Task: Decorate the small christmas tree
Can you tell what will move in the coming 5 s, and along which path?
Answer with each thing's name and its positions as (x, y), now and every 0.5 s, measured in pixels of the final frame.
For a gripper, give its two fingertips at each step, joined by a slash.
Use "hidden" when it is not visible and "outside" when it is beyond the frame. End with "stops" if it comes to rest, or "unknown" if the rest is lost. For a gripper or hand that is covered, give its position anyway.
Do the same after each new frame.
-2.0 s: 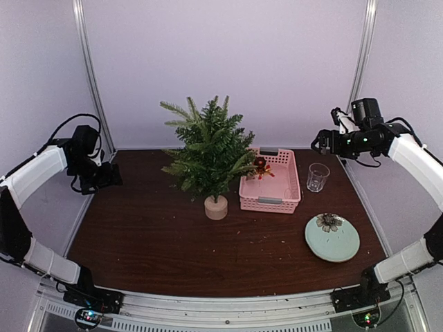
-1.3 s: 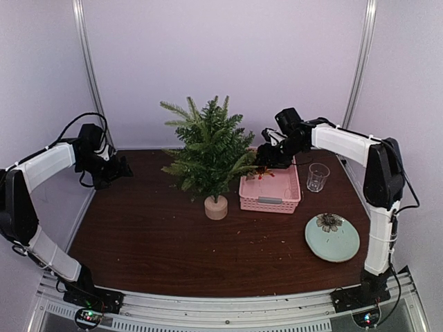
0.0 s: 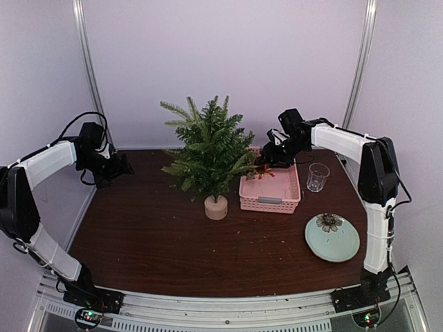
wire string lights: (274, 181) (274, 181) (285, 167) (292, 142) (298, 108) (289, 104) (279, 125) (273, 130) (267, 134) (261, 138) (252, 127)
robot's left gripper: (114, 184)/(134, 173) (115, 183)/(135, 172) (115, 180)/(135, 169) (112, 165)/(132, 154) (109, 142)/(128, 131) (167, 103)/(181, 107) (215, 86)/(225, 93) (241, 100)/(250, 96) (247, 98)/(255, 91) (253, 90)/(255, 88) (251, 61)/(251, 61)
robot's right gripper: (259, 164)/(270, 167) (254, 182)/(259, 183) (268, 161)/(268, 161) (286, 120)/(286, 120) (311, 54)/(311, 54) (304, 38)/(304, 38) (275, 97)/(275, 97) (253, 122)/(253, 122) (250, 112)/(250, 112) (248, 112)/(248, 112) (249, 132)/(267, 122)

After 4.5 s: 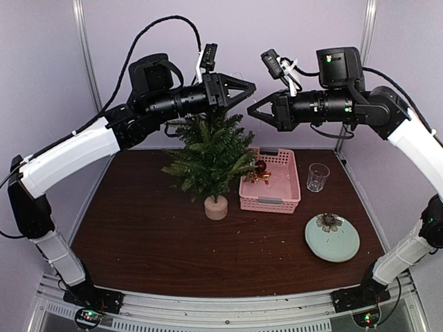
wire string lights: (262, 138) (253, 128) (244, 117) (243, 113) (242, 113) (250, 101) (268, 75) (260, 66) (264, 94) (250, 91) (244, 90)
dark red bauble: (260, 166) (260, 166) (260, 166) (260, 166) (260, 166) (262, 166) (268, 167) stops
robot's left gripper: (253, 90)/(254, 88) (252, 65)/(252, 65) (239, 33)/(239, 33) (236, 29)/(236, 29) (236, 29)/(236, 29) (229, 27)/(229, 27) (209, 34)/(209, 34) (187, 25)/(187, 25) (171, 49)/(171, 49) (175, 71)/(175, 71) (157, 61)/(157, 61)
robot's right gripper: (248, 111)/(248, 111) (246, 131)/(263, 122) (277, 164)/(296, 154) (274, 180)/(291, 172) (258, 167)/(272, 157) (265, 157)/(265, 157) (283, 107)/(283, 107) (297, 92)/(297, 92) (301, 122)/(301, 122) (295, 120)/(295, 120) (288, 93)/(288, 93)

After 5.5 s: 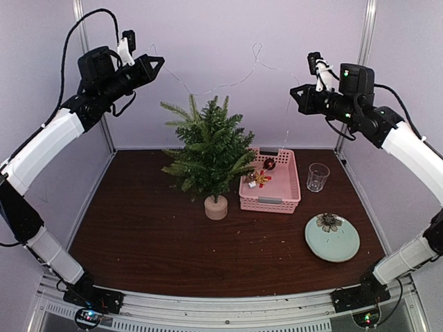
wire string lights: (244, 84) (240, 81) (244, 72) (250, 94) (247, 106) (244, 115) (244, 120) (243, 126) (243, 128) stops
robot's left gripper: (163, 61)/(163, 61) (168, 47)/(168, 47) (166, 35)/(166, 35) (181, 80)/(181, 80) (169, 102)/(169, 102) (166, 130)/(166, 130) (175, 141)/(175, 141) (195, 161)/(195, 161) (199, 170)/(199, 170) (191, 160)/(194, 172) (178, 160)/(184, 179)
robot's right gripper: (291, 92)/(291, 92) (287, 95)/(287, 95) (296, 82)/(296, 82) (287, 104)/(287, 104) (291, 120)/(291, 120) (291, 130)/(291, 130) (288, 135)/(288, 135) (286, 137)/(286, 137) (286, 138)/(286, 138) (288, 144)/(288, 144) (291, 145)/(291, 145)

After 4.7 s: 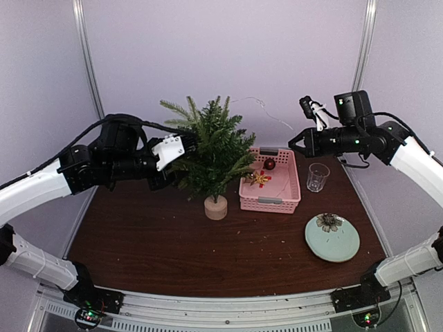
wire string lights: (244, 130) (243, 131) (243, 132) (237, 137) (232, 149) (230, 158) (231, 161) (230, 159) (227, 160) stops
robot's left gripper: (182, 154)/(188, 173) (176, 164)/(180, 175) (184, 169)/(184, 169) (204, 173)/(204, 173) (204, 173)/(204, 173) (204, 173)/(204, 173) (205, 173)/(205, 173) (207, 175)/(207, 175) (210, 178)/(210, 178) stops
robot's right gripper: (289, 145)/(289, 145) (291, 145)/(291, 145) (289, 145)/(289, 145) (270, 159)/(270, 159) (253, 145)/(253, 145) (250, 167)/(250, 167) (244, 175)/(255, 173) (239, 156)/(247, 155) (213, 162)/(221, 161) (205, 166)/(212, 164) (204, 164)/(208, 163)

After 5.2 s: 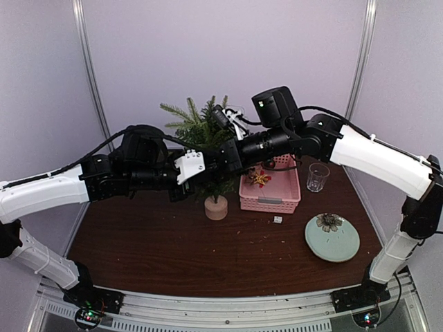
robot's left gripper: (210, 177)/(210, 177) (200, 166)/(204, 181) (182, 168)/(188, 183) (178, 162)/(186, 174) (178, 163)/(186, 174) (178, 165)/(186, 176) (179, 166)/(187, 177) (176, 166)/(184, 177) (176, 166)/(184, 177) (175, 159)/(186, 173) (177, 142)/(187, 152)
robot's right gripper: (205, 165)/(205, 165) (215, 158)/(215, 158) (222, 154)/(222, 154) (221, 157)/(221, 157) (226, 157)/(226, 157) (232, 161)/(232, 161) (229, 162)/(229, 162) (224, 176)/(225, 173) (224, 176)/(228, 158) (241, 162)/(251, 138) (262, 122)/(273, 117)

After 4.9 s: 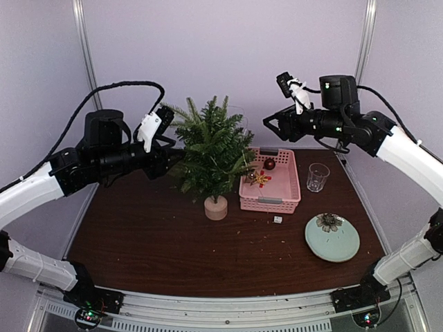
robot's left gripper: (176, 144)/(185, 154) (190, 114)/(198, 125) (191, 122)/(198, 133) (190, 124)/(198, 135) (190, 125)/(198, 136) (191, 125)/(199, 136) (190, 127)/(199, 137) (190, 128)/(198, 138) (190, 128)/(198, 138) (187, 137)/(196, 149) (177, 182)/(186, 199)
robot's right gripper: (263, 122)/(274, 117) (245, 120)/(253, 118) (242, 121)/(246, 119) (245, 131)/(245, 131) (249, 138)/(252, 137) (242, 129)/(243, 129) (251, 140)/(251, 140) (256, 151)/(256, 151) (264, 166)/(264, 166) (253, 164)/(253, 164) (249, 166)/(258, 163)

